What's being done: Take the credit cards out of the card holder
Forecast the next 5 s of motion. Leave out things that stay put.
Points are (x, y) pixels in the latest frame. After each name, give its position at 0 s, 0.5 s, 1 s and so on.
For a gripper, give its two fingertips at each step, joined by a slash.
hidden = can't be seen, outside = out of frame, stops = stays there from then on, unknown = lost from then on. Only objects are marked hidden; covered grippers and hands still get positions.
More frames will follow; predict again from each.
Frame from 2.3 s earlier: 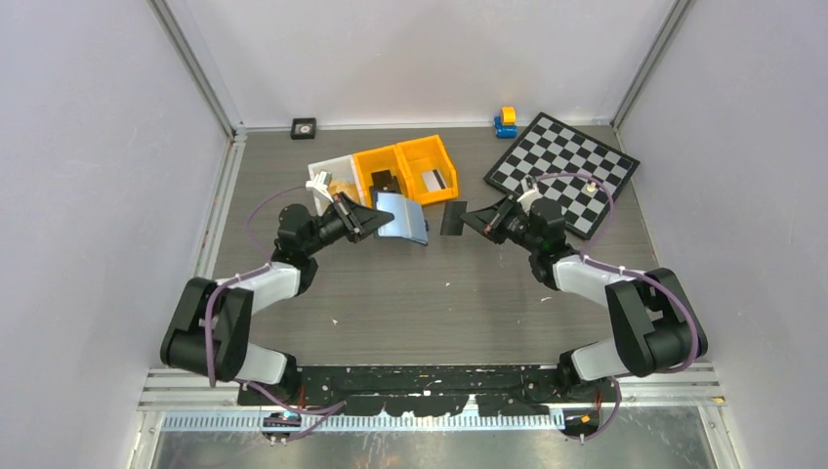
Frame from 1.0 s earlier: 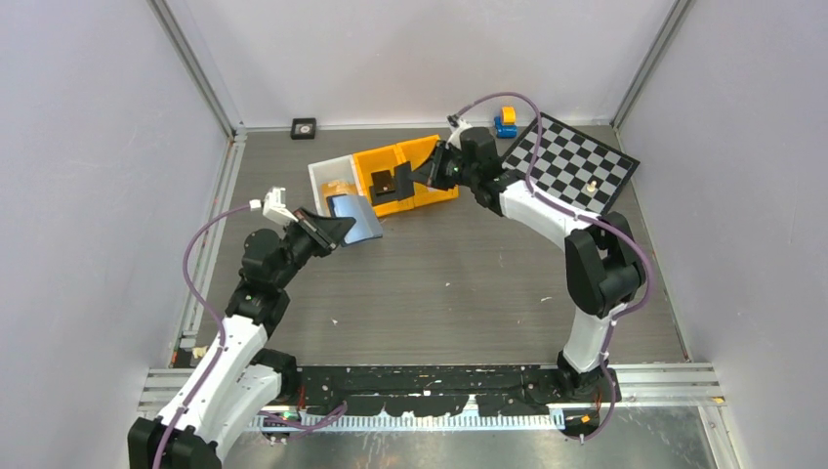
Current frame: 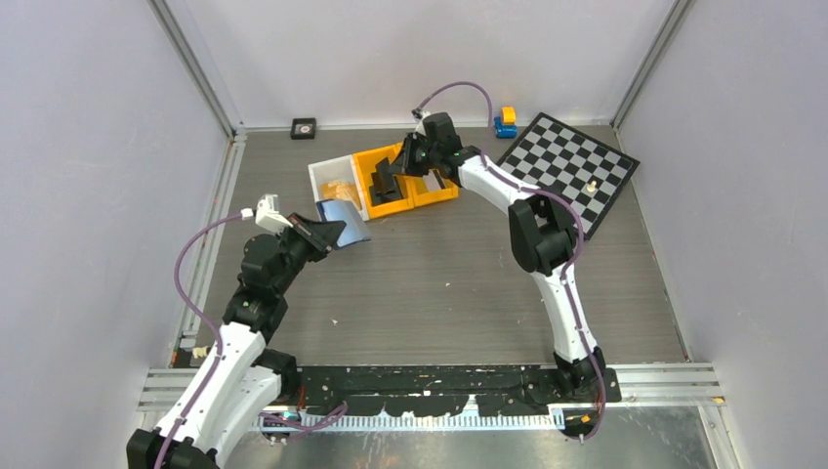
blue card holder: (343, 222) (350, 224) (358, 225) (376, 224) (397, 223) (418, 221) (423, 217) (423, 216) (423, 224) stops
robot's left gripper: (341, 222)/(342, 221) (346, 224)/(347, 223) (351, 227)/(352, 226) (382, 235)/(383, 234) (411, 223)/(412, 223) (419, 222)/(419, 222) (416, 219)/(416, 219) (410, 216)/(411, 217) (409, 230)/(410, 229) stops
robot's right gripper: (389, 172)/(389, 172) (378, 177)/(384, 177) (397, 177)/(425, 178) (433, 240)/(461, 239) (436, 235)/(461, 238) (444, 222)/(460, 227) (445, 216)/(452, 223) (448, 217)/(449, 219) (450, 223)/(450, 223) (450, 227)/(450, 227) (438, 229)/(443, 232)

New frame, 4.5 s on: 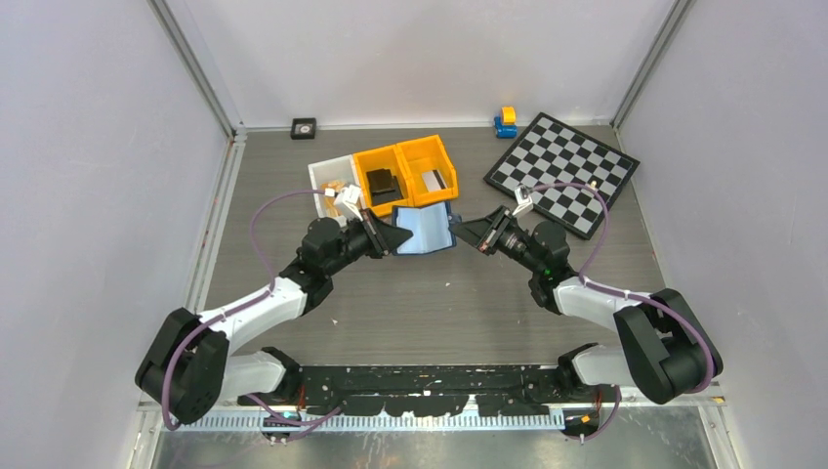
robot's right gripper: (450, 226)/(451, 227) (438, 229)/(443, 232) (433, 232)/(438, 234) (437, 237)/(437, 237) (432, 247)/(433, 247) (436, 236)/(437, 237) (438, 236)/(439, 237) (434, 231)/(439, 233) (437, 234)/(437, 234) stops

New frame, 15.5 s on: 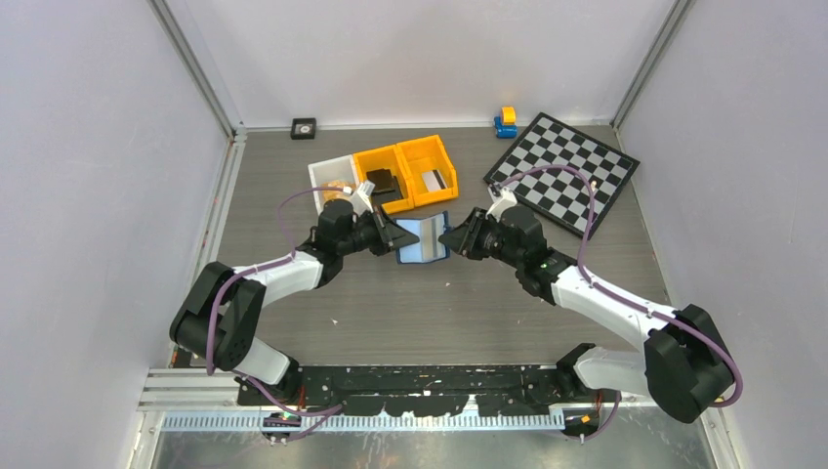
blue card holder: (422, 238) (422, 238) (420, 235) (422, 234) (422, 226) stops

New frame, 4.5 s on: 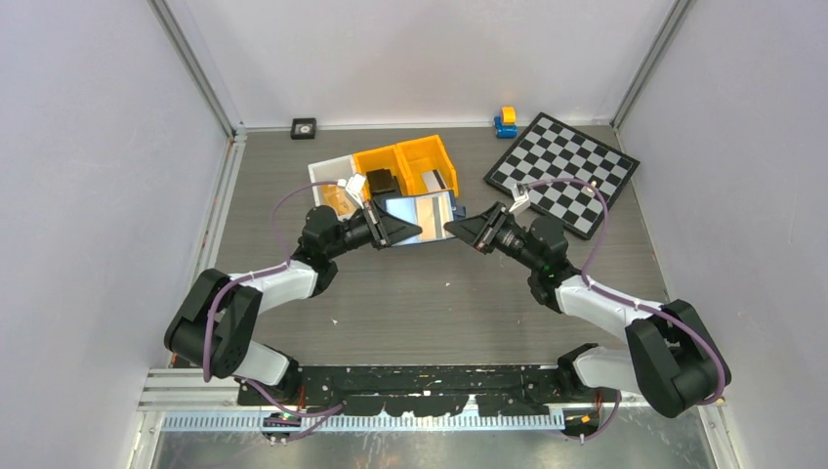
blue card holder: (420, 218) (422, 220) (426, 235) (438, 238) (437, 244) (434, 252) (436, 254) (433, 245) (429, 240) (425, 240) (423, 242)
robot's left gripper: (420, 228)/(420, 228) (419, 230)/(421, 229) (417, 241)/(424, 239) (415, 246)/(423, 244) (423, 255)/(424, 254) (427, 252)/(428, 251) (425, 253)/(433, 250) (424, 252)/(432, 248) stops
robot's right gripper: (446, 224)/(448, 226) (447, 226)/(448, 227) (443, 240)/(445, 240) (459, 241)/(461, 241) (453, 248)/(456, 248) (440, 254)/(443, 253) (443, 254)/(445, 254) (449, 245)/(452, 245) (442, 242)/(448, 242) (430, 244)/(449, 243) (420, 253)/(443, 250)

